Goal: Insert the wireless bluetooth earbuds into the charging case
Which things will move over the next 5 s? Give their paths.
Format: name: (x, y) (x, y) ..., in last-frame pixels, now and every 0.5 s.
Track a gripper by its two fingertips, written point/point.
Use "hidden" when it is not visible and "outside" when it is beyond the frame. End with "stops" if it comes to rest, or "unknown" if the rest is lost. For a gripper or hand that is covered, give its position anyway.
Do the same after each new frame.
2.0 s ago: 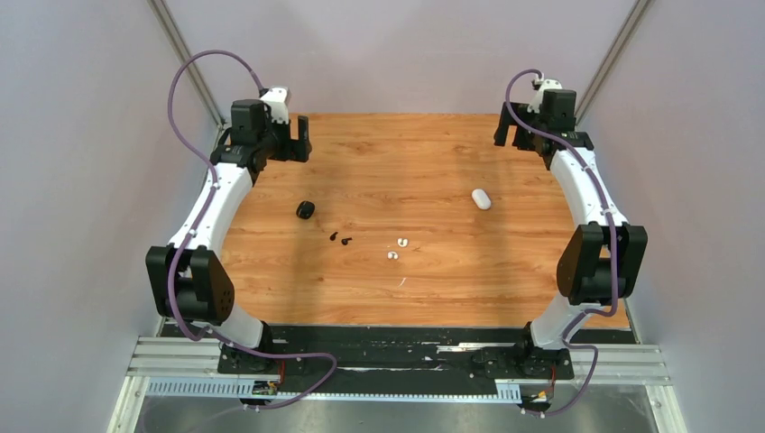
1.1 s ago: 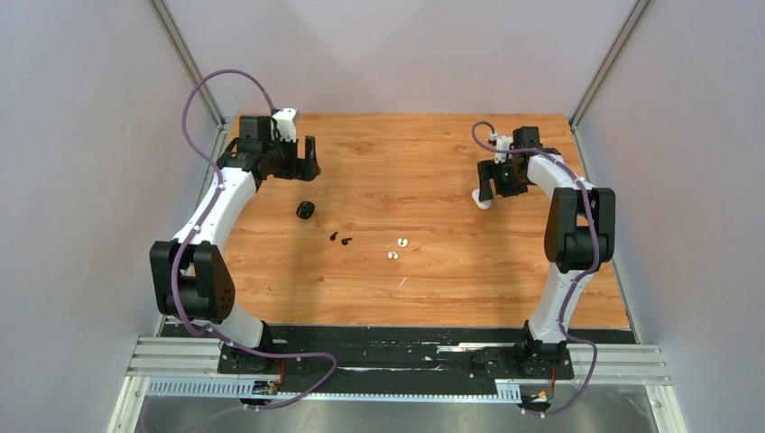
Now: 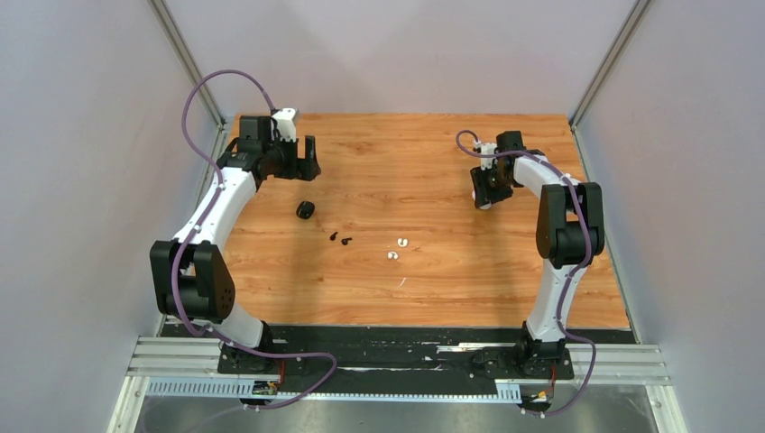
white charging case: (480, 199) (479, 200) (473, 201) (473, 200) (472, 200) (470, 201) (453, 182) (421, 144) (395, 113) stops
robot's left gripper: (292, 167)/(320, 171) (297, 169)/(324, 172) (300, 171)/(327, 174) (303, 171)/(329, 174) (303, 172)/(329, 176) (307, 173)/(333, 178) (332, 151)/(355, 163) (366, 112)/(379, 127) (379, 117)/(389, 130) (388, 113)/(394, 121) (391, 113)/(396, 120)
robot's right gripper: (477, 206)/(488, 203) (467, 207)/(487, 205) (447, 202)/(462, 200) (480, 200)/(480, 173) (481, 209)/(473, 185) (482, 210)/(475, 194) (463, 186)/(463, 175) (409, 126)/(415, 113) (397, 126)/(404, 112) stops

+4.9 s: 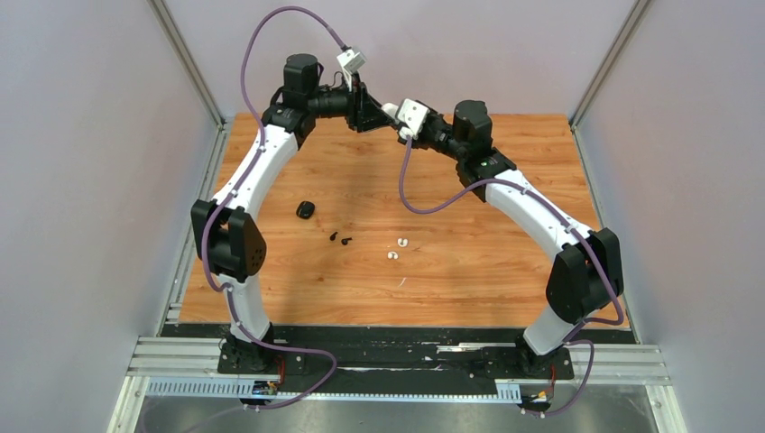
white charging case: (392, 112) (393, 112) (387, 156) (382, 167) (379, 169) (379, 165) (381, 163) (382, 161) stops
robot's left gripper: (390, 113)/(395, 121) (396, 114)/(399, 119) (388, 155)/(389, 162) (385, 161)/(385, 172) (382, 168)/(381, 179) (381, 163)/(381, 173) (383, 162)/(383, 172) stops
robot's right gripper: (393, 124)/(399, 110) (393, 126)/(400, 110) (417, 143)/(425, 109) (391, 183)/(391, 159) (388, 175)/(389, 160) (388, 168)/(390, 157) (391, 165)/(394, 156) (394, 155)/(397, 146) (393, 151)/(396, 143) (396, 154)/(399, 145) (395, 159)/(397, 152)

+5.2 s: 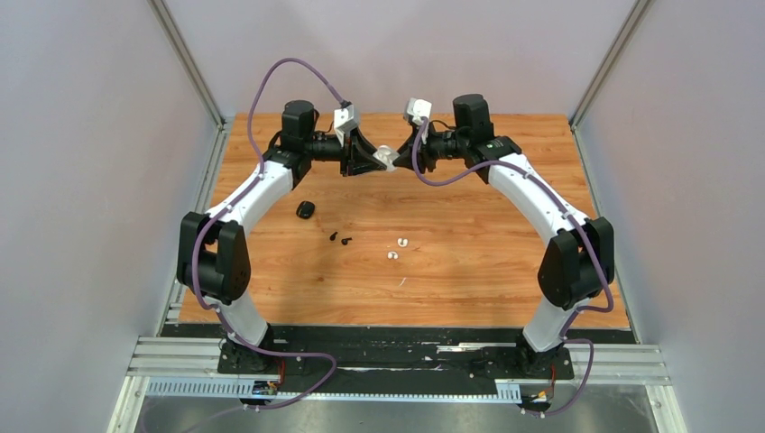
white charging case: (386, 158) (387, 161) (391, 176) (384, 180) (385, 179) (384, 178) (379, 184) (374, 189) (369, 193) (361, 188) (358, 187)
robot's left gripper: (386, 160)/(387, 167) (384, 159)/(387, 173) (378, 138)/(384, 151) (382, 165)/(387, 166) (383, 167)/(387, 168) (387, 170)/(389, 171) (387, 170)/(389, 171) (384, 176)/(386, 176) (368, 183)/(370, 183) (362, 181)/(365, 181) (353, 178)/(356, 177)
robot's right gripper: (394, 162)/(396, 155) (397, 160)/(397, 158) (403, 172)/(404, 170) (395, 174)/(395, 172) (393, 172)/(393, 171) (392, 172)/(392, 170) (392, 173)/(392, 170) (404, 175)/(406, 154) (422, 208)/(423, 201) (410, 241)/(409, 236) (395, 251)/(394, 245)

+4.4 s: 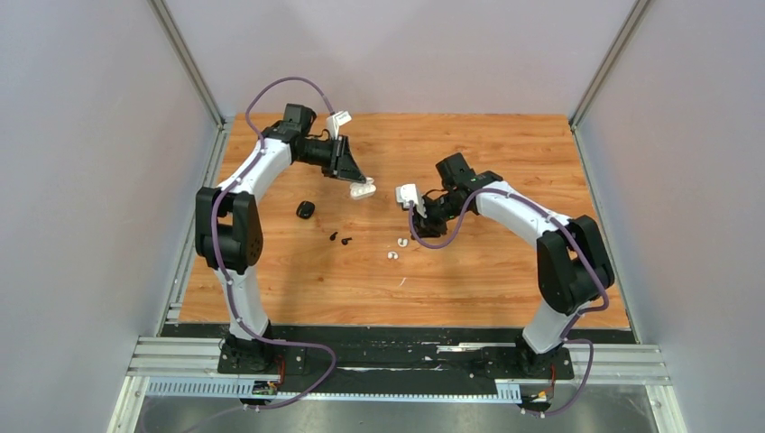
robot's right gripper: (412, 238)/(412, 233) (399, 252)/(398, 245) (388, 249)/(388, 243) (389, 250)/(389, 243) (389, 258)/(388, 250) (391, 259)/(391, 253) (392, 259)/(392, 251) (390, 252)/(391, 246) (393, 254)/(393, 249) stops

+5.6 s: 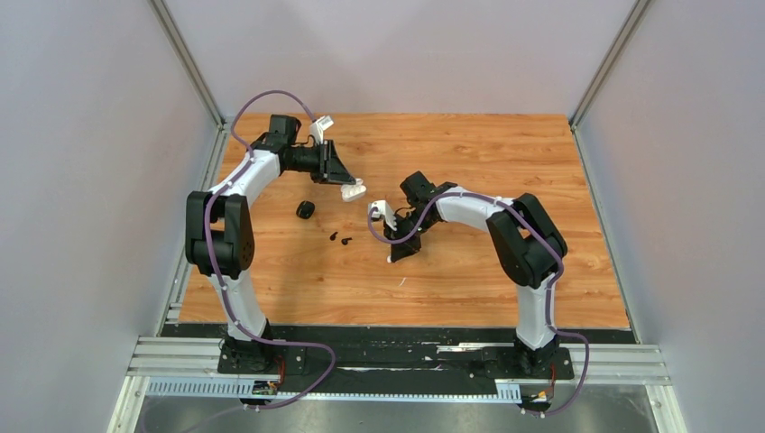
white charging case: (353, 190) (354, 193) (377, 196) (381, 194) (382, 195) (382, 195) (382, 196) (381, 197) (378, 199) (363, 199) (356, 203)
first white earbud: (391, 258) (392, 249) (392, 196) (390, 190) (390, 191) (390, 193) hidden hidden hidden hidden hidden
robot's left gripper: (351, 182)/(354, 181) (352, 185)/(355, 184) (378, 186)/(380, 187) (384, 184)/(385, 185) (386, 186)/(387, 186) (387, 185)/(388, 186) (387, 187)/(388, 187) (387, 187)/(388, 188) (381, 191)/(382, 191) (359, 190)/(362, 190) (354, 190)/(357, 190)
robot's right gripper: (393, 260)/(393, 258) (395, 249)/(395, 248) (394, 198)/(394, 197) (392, 191)/(392, 190) (391, 192)/(391, 191) (392, 195)/(392, 194) (391, 197)/(391, 195) (393, 201)/(392, 193) (406, 189)/(406, 177) (409, 237)/(409, 232) (404, 250)/(403, 243)

